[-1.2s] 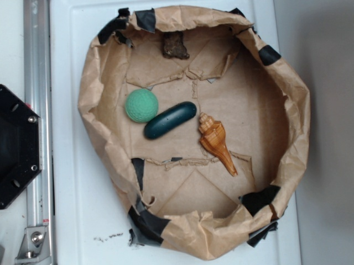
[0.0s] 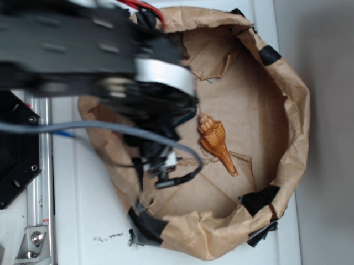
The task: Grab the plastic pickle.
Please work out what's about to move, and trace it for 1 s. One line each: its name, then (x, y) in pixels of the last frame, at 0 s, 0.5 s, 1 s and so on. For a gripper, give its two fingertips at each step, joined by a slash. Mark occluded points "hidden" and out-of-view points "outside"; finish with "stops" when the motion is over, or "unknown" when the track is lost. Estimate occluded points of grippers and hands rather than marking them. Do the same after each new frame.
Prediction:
orange spiral seashell: (216, 140) (218, 140) (225, 139)
black robot gripper: (138, 102)/(150, 142) (161, 103)/(175, 135) (174, 109)/(185, 129)

